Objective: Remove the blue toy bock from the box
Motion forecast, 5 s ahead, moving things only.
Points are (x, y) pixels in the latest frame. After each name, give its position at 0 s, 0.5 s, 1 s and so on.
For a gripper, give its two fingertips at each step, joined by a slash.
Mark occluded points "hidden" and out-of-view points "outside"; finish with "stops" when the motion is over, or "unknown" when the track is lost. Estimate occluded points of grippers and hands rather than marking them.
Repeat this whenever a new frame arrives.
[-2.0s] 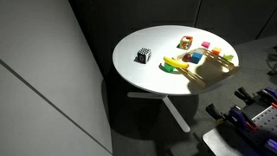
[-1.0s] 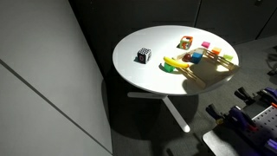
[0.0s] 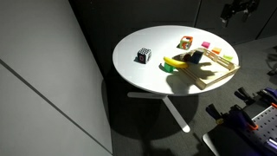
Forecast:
black robot gripper: (225, 27)/(244, 22) (216, 34)/(235, 30) (207, 42)/(226, 38) (204, 45)/(223, 42) (201, 47)/(219, 46) (197, 50)/(214, 50) (193, 52)/(209, 53) (189, 53)/(204, 54) stops

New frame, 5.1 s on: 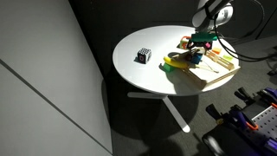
blue toy block: (197, 58) (197, 59) (198, 55) (199, 52) (192, 51) (188, 53) (190, 57) (191, 63) (191, 68) (188, 72) (185, 76)
black robot gripper: (190, 54)/(205, 55) (193, 57)/(204, 58) (194, 54)/(204, 54) (195, 49)/(204, 50) (188, 48)/(198, 49) (183, 50)/(193, 51) (185, 54)/(195, 53) (186, 60)/(196, 58) (187, 65)/(197, 62) (188, 67)/(200, 63) (188, 69)/(202, 65)

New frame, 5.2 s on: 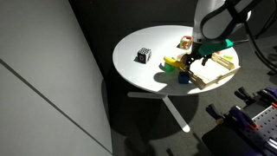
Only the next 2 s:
black robot gripper: (188, 70)/(203, 65) (198, 67)/(213, 61) (208, 63)/(222, 56) (213, 53)/(228, 46) (214, 49)/(229, 42)

